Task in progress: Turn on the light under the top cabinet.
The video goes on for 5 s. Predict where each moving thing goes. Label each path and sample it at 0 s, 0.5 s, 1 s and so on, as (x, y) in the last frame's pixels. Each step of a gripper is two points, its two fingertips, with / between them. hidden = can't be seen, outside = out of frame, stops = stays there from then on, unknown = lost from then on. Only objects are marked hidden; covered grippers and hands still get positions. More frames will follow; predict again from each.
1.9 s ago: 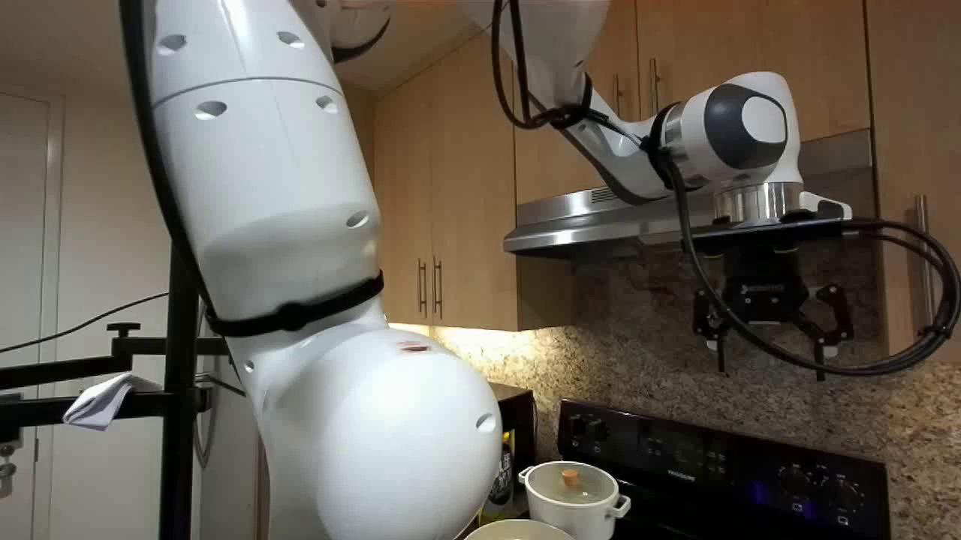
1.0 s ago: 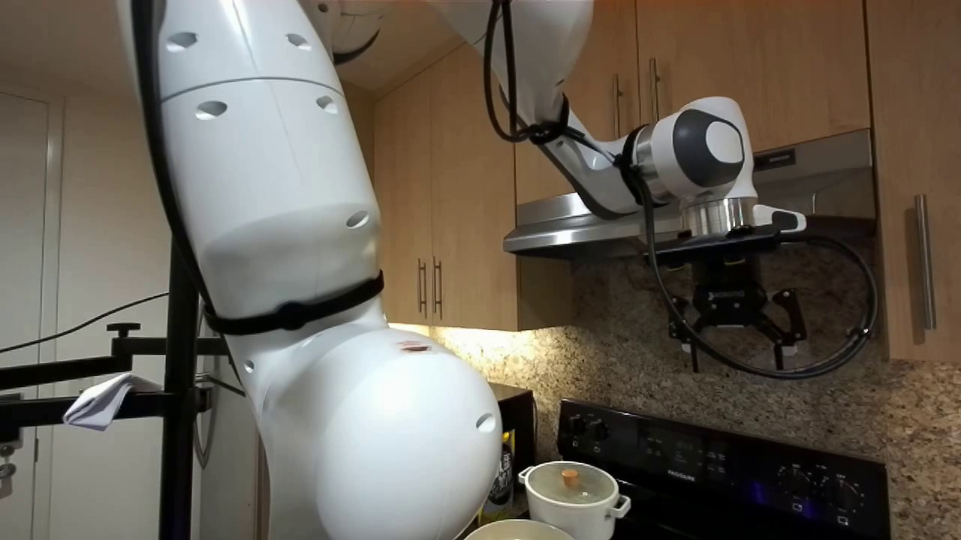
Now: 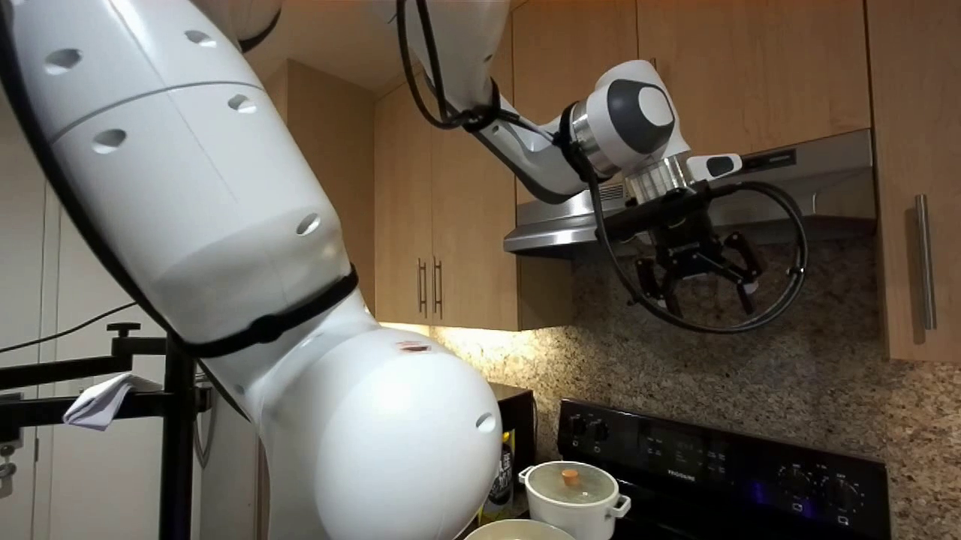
gripper: (749, 313)/(682, 322) (752, 239)/(687, 261) (756, 175)/(692, 207) (732, 140)/(677, 173) (730, 140)/(676, 173) (727, 143)/(673, 175) (688, 148)/(641, 174) (692, 160)/(645, 178) (725, 162)/(677, 180) (734, 172)/(686, 189) (754, 171)/(706, 188)

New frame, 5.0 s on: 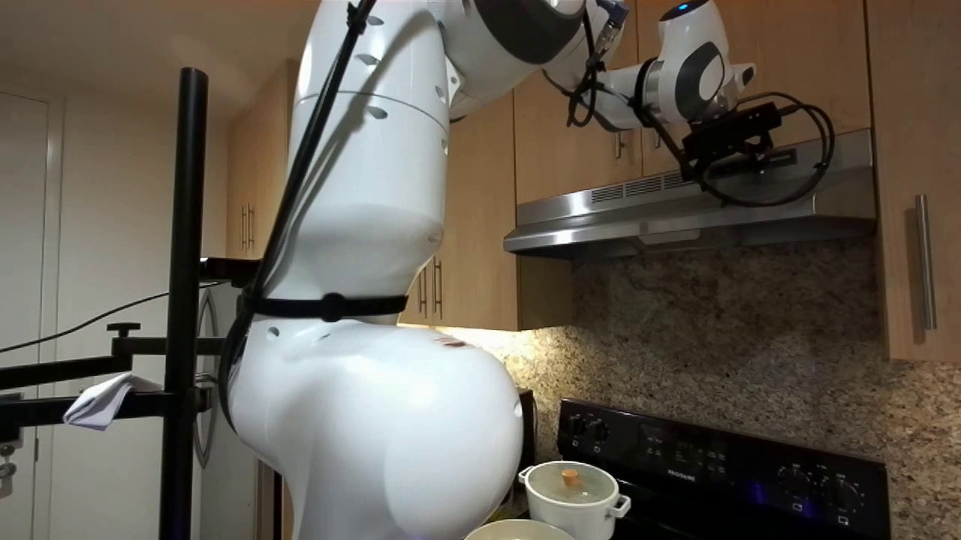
gripper: (754, 171)/(706, 188) (756, 173)/(707, 189) (754, 173)/(706, 190) (728, 167)/(683, 185) (692, 151)/(652, 169) (690, 141)/(651, 160) (703, 141)/(661, 164) (689, 161)/(645, 183) (673, 200)/(626, 221) (658, 272)/(605, 288) (629, 334)/(575, 336)

